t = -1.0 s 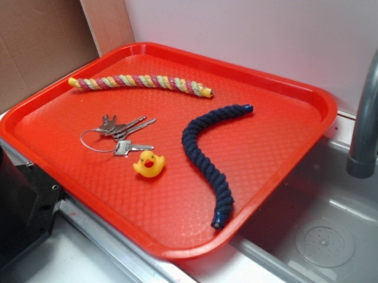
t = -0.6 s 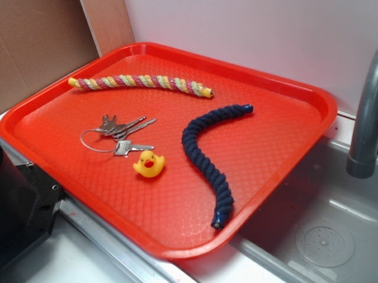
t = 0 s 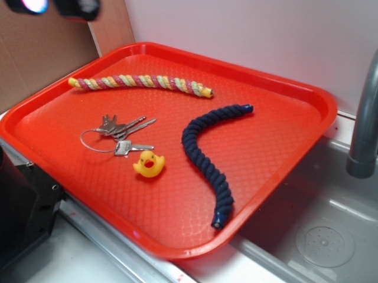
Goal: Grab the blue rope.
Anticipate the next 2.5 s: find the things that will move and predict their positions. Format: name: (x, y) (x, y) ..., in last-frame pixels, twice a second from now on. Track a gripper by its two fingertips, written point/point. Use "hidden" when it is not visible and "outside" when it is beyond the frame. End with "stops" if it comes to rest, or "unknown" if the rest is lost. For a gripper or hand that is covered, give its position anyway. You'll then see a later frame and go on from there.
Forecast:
dark blue rope: (197, 156) (197, 156) (198, 157) (203, 157) (193, 137) (181, 117)
robot's right gripper: (43, 15)/(85, 20) (142, 74)/(190, 77) (192, 117)/(236, 123) (215, 127)/(240, 131) (202, 112)/(218, 118) (175, 46)/(190, 52)

